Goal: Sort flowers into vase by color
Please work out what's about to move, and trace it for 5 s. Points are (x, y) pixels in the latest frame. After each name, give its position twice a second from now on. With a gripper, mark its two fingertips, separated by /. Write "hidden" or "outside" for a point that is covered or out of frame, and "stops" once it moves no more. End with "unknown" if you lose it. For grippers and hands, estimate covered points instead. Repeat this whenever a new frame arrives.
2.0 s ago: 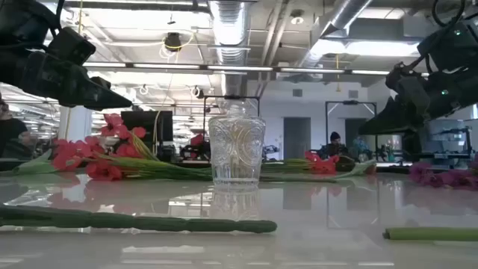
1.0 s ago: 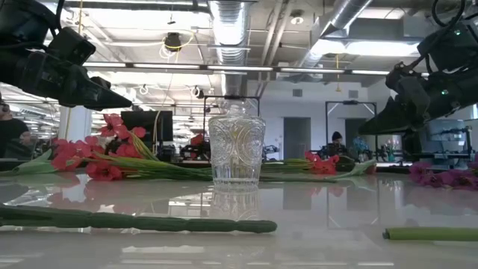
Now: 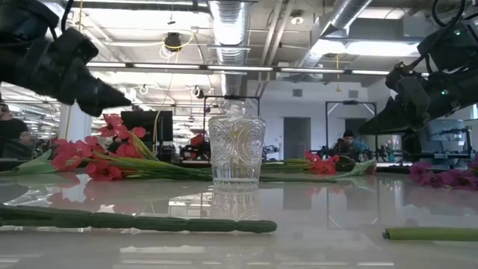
purple flower bunch: (448, 176) (448, 176) (448, 176) (448, 176) (448, 176) (448, 176) (404, 136) (350, 84) (303, 46) (269, 28) (253, 30)
robot's left gripper: (128, 102)/(123, 96) (137, 57)/(131, 48) (166, 76)/(164, 73) (177, 65)/(177, 66) (177, 70)/(177, 70) (177, 69)/(177, 71) (177, 70)/(177, 72) (177, 71)/(177, 72) (176, 74)/(177, 76) stops
robot's right gripper: (359, 133)/(360, 134) (357, 127)/(357, 128) (347, 69)/(346, 69) (407, 117)/(394, 115) (458, 142)/(427, 149) (476, 175)/(442, 182) (472, 184)/(453, 187) (376, 129)/(374, 129) (290, 31)/(290, 32) (259, 37)/(259, 38) (252, 41)/(252, 42)

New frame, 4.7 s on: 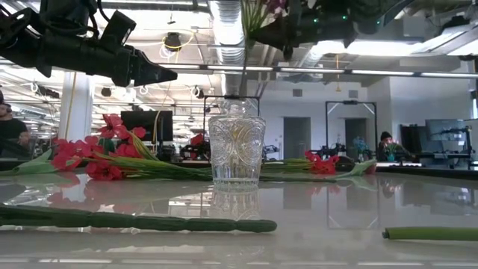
purple flower bunch: (255, 21) (251, 37) (247, 52) (250, 72) (252, 76) stops
purple flower bunch: (119, 220) (119, 220) (119, 220) (119, 220) (119, 220) (119, 220) (119, 220) (119, 220) (119, 220) (115, 209) (93, 154)
robot's left gripper: (176, 75)/(177, 77) (176, 76)/(177, 78) (176, 76)/(177, 78) (176, 78)/(176, 80) (175, 79)/(176, 81) (173, 84)/(174, 88) (177, 73)/(175, 72) (155, 80)/(150, 77) (125, 97)/(114, 94) (115, 108)/(102, 105) (117, 104)/(104, 101)
robot's right gripper: (251, 37)/(251, 38) (252, 42)/(252, 43) (245, 69)/(245, 70) (255, 64)/(257, 73) (289, 41)/(287, 59) outside/(298, 27) outside outside outside/(61, 65) outside/(6, 161) outside

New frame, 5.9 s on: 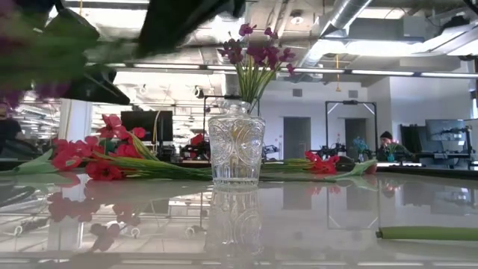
purple flower bunch: (252, 76) (252, 76) (252, 76) (252, 76) (252, 76) (249, 76) (242, 76) (238, 76) (236, 76) (234, 76) (231, 75)
purple flower bunch: (52, 56) hidden hidden (289, 13) (287, 35) (272, 48) (257, 48) (248, 48) (243, 51) (240, 53) (236, 54)
robot's left gripper: (127, 101)/(117, 101) (137, 69)/(128, 66) (155, 59)/(149, 56) (169, 70)/(167, 68) (170, 66)/(168, 64) (173, 61)/(173, 61) (176, 60)/(176, 59) (176, 62)/(176, 61) stops
robot's right gripper: (152, 36)/(153, 37) outside outside outside (286, 57)/(286, 57) (264, 56)/(264, 57) (253, 52)/(253, 53) (243, 66)/(243, 67) (242, 65)/(242, 66) (240, 64)/(241, 65) (229, 76)/(229, 76)

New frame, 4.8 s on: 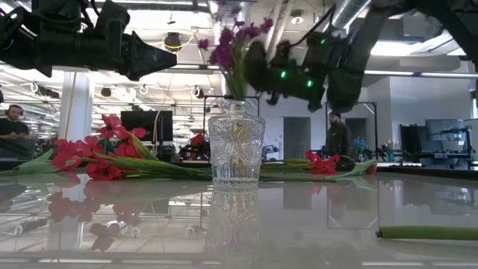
purple flower bunch: (233, 75) (228, 75) (226, 75) (223, 75) (222, 75) (222, 77) (225, 78) (227, 78) (234, 77) stops
purple flower bunch: (238, 54) (232, 54) (229, 55) (226, 54) (224, 61) (227, 66) (233, 68) (237, 68) stops
robot's left gripper: (176, 62)/(176, 58) (176, 66)/(176, 62) (176, 70)/(176, 67) (176, 68)/(176, 66) (176, 69)/(177, 67) (181, 70)/(183, 68) (179, 83)/(182, 82) (198, 105)/(203, 104) (229, 75)/(232, 74) (231, 69)/(232, 69) (206, 47)/(207, 46)
robot's right gripper: (234, 70)/(235, 71) (229, 65)/(230, 65) (229, 71)/(230, 72) (224, 65)/(226, 68) (223, 63)/(226, 70) (226, 66)/(230, 73) (258, 66)/(261, 71) (279, 55)/(282, 60) (295, 29)/(296, 36) (292, 41)/(294, 47) (271, 97)/(274, 99)

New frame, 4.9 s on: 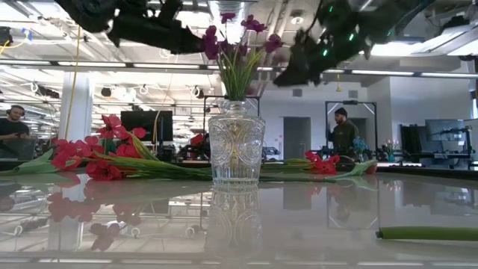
pink tulip with green leaf: (344, 172) (344, 172) (344, 172) (344, 172) (344, 172) (344, 172) (344, 172) (344, 172) (344, 172) (331, 143) (310, 94)
robot's left gripper: (212, 47)/(213, 47) (198, 51)/(199, 50) (193, 63)/(194, 60) (180, 63)/(180, 60) (158, 103)/(160, 102) (160, 126)/(162, 126) (177, 121)/(179, 121) (196, 89)/(196, 88) (194, 96)/(193, 95) (193, 97)/(193, 96) (192, 100)/(192, 100)
robot's right gripper: (273, 85)/(277, 87) (253, 89)/(253, 89) (248, 55)/(248, 55) (265, 79)/(265, 80) (296, 53)/(295, 54) (319, 76)/(317, 78) (320, 99)/(320, 101) (322, 118)/(329, 123) (336, 167)/(359, 169) (341, 185)/(354, 185) (348, 136)/(349, 136)

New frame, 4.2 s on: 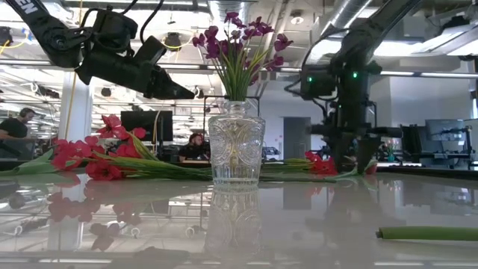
pink tulip with green leaf: (344, 172) (323, 123) (302, 74) (281, 25) (277, 29) (272, 26) (270, 29) (264, 41) (251, 58) (245, 63) (257, 66)
red flower bunch: (300, 165) (296, 165) (292, 165) (288, 165) stops
robot's left gripper: (194, 96)/(193, 96) (193, 97)/(193, 97) (192, 100)/(192, 100) (192, 100)/(192, 100) (193, 99)/(193, 98) (193, 99)/(193, 98) (193, 100)/(193, 99) (192, 100)/(193, 99) (192, 102)/(192, 101) (192, 102)/(192, 101) (186, 105)/(187, 106)
robot's right gripper: (340, 175)/(361, 175) (344, 176)/(346, 176) (329, 95)/(329, 95) (277, 37)/(277, 37) (265, 45)/(265, 45) (260, 40)/(260, 40) (260, 44)/(260, 44) (249, 60)/(249, 60) (242, 77)/(242, 77) (238, 90)/(240, 91) (251, 87)/(253, 89)

